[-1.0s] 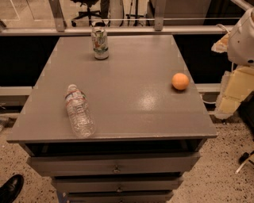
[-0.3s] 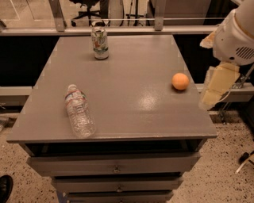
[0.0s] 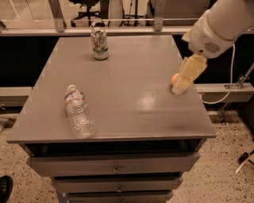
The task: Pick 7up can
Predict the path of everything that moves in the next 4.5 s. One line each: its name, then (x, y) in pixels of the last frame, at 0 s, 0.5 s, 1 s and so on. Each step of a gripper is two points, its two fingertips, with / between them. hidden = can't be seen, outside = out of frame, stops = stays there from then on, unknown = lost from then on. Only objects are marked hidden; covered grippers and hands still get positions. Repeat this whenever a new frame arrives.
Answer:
robot gripper: (176, 92)/(178, 84) (153, 82)/(154, 76) (139, 76)/(140, 70) (126, 68)/(127, 62) (106, 56)/(109, 50) (94, 53)/(98, 46) (86, 52)/(91, 44) (88, 49)/(93, 40) (93, 45)/(96, 39) (94, 42)/(97, 35)

